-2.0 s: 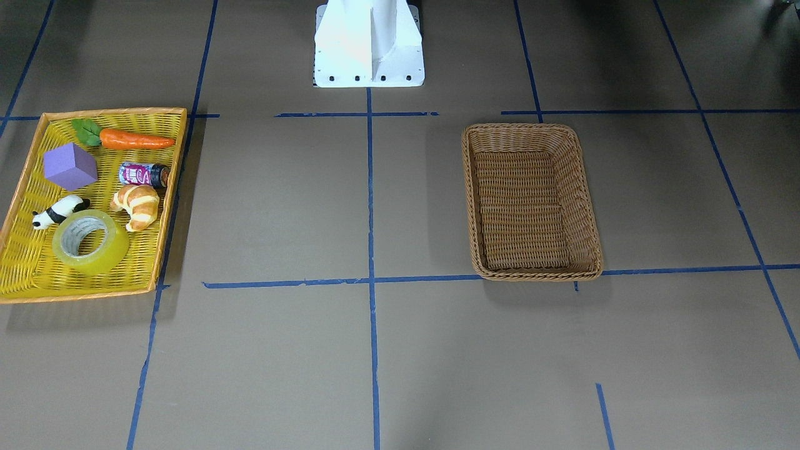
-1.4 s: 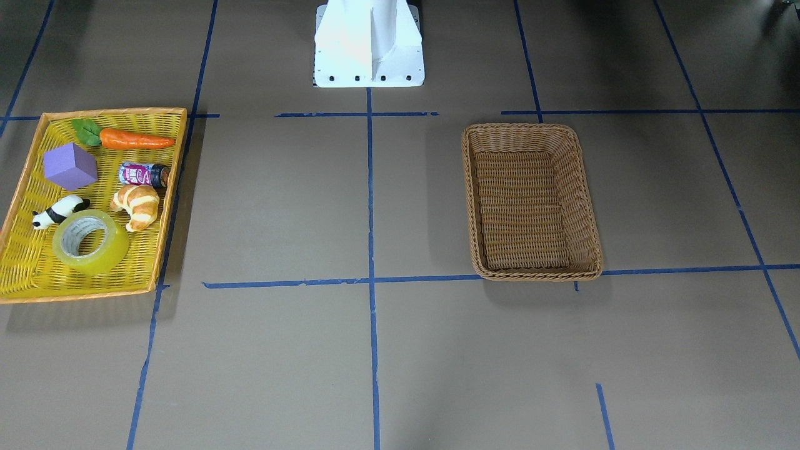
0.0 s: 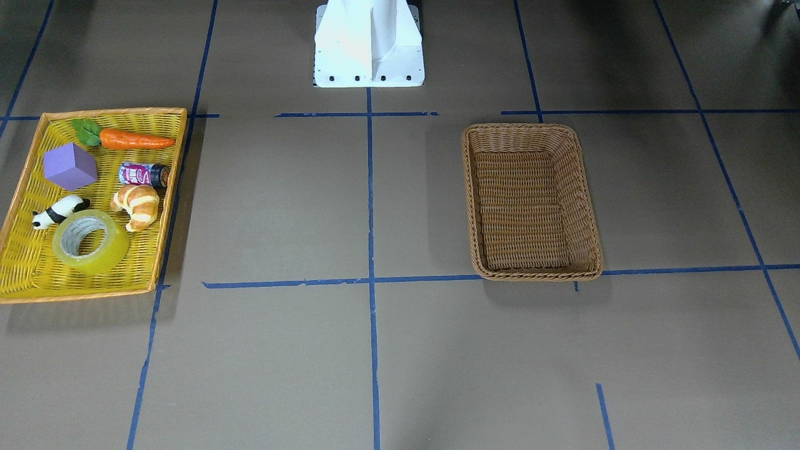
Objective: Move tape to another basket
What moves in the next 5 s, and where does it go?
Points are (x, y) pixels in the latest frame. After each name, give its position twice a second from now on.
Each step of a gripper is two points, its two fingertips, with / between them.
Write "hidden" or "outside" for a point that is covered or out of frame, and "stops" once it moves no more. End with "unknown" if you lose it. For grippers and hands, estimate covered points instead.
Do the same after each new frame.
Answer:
robot's right gripper: outside outside outside outside (6, 215)/outside (69, 238)/(18, 246) (89, 239)/(40, 247) (93, 239)/(46, 246) (76, 244)/(64, 246) (57, 246)/(46, 248) (80, 246)/(69, 249)

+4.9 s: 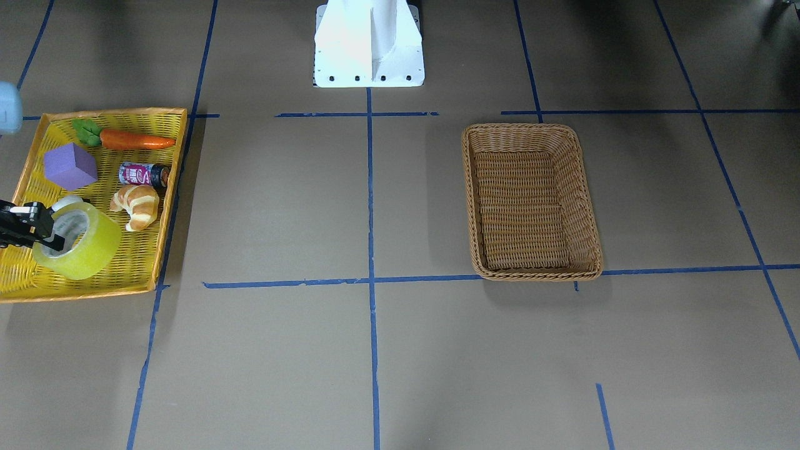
yellow tape roll: (78, 241) (163, 220) (248, 199) (293, 156) (323, 104) (352, 52) (359, 33) (362, 20) (366, 10) (372, 12) (378, 14)
robot's left gripper: outside outside (796, 199)/(749, 194) (689, 179)/(652, 174) (597, 146)/(569, 138) (520, 112)/(503, 97) (450, 63)/(447, 44) (422, 30)/(426, 13) (397, 15)/outside (385, 3)/outside outside
robot's right gripper: (64, 245)/(53, 248) (151, 233)/(141, 235) (234, 203)/(225, 205) (312, 156)/(304, 159) (339, 92)/(332, 97) (349, 60)/(344, 67) (361, 35)/(358, 43) (362, 20)/(361, 28) (369, 16)/(367, 24) (377, 21)/(376, 29) (382, 22)/(380, 30)

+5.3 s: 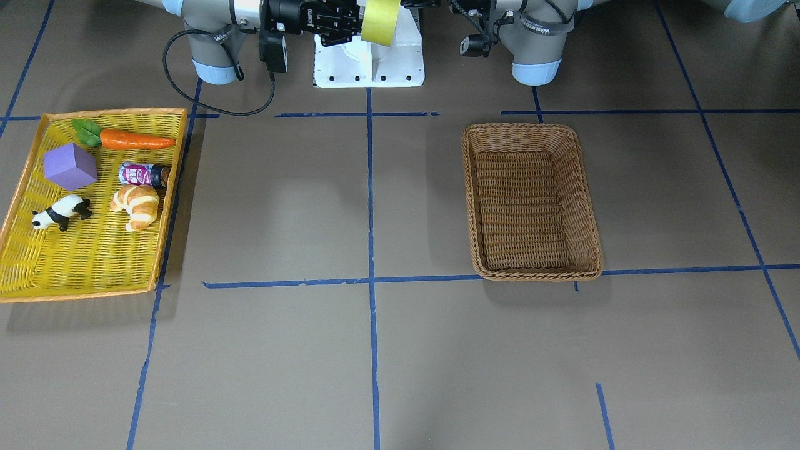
yellow tape roll: (381, 15) (384, 9) (386, 4) (398, 14) (437, 56) (479, 103) (511, 144) (531, 176) (527, 186) (523, 195) (520, 201)
robot's left gripper: outside outside outside outside (442, 64)/(441, 62) (471, 112)/(467, 112) (488, 151)/(481, 151) (514, 181)/(506, 182) (523, 186)/(512, 186) (545, 180)/(510, 180) (644, 196)/(606, 192)
robot's right gripper: (383, 21)/(381, 29) (382, 21)/(381, 29) (379, 11)/(373, 38) (375, 7)/(369, 41) (372, 36)/(360, 68) (360, 99)/(327, 123) (305, 156)/(261, 173) (230, 185)/(177, 200) (148, 198)/(88, 214) (90, 200)/(27, 217) outside

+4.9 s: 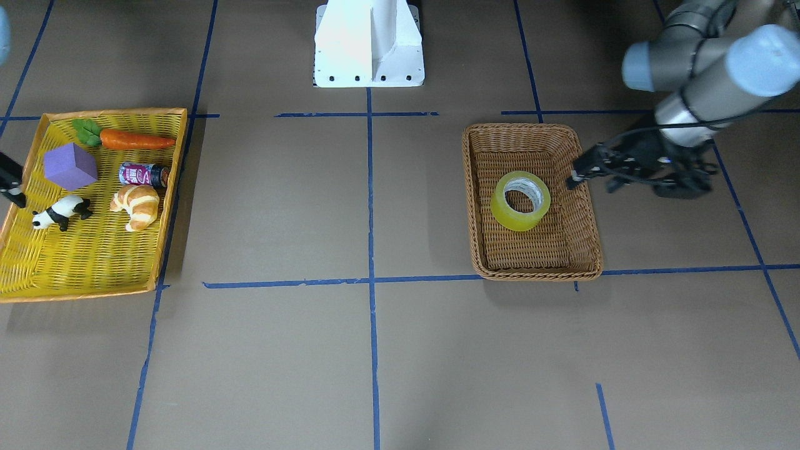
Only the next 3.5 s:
robot's left gripper: (603, 189)/(566, 186) (758, 204)/(713, 198) outside outside outside outside outside outside
robot's right gripper: (25, 204)/outside outside outside outside outside stops

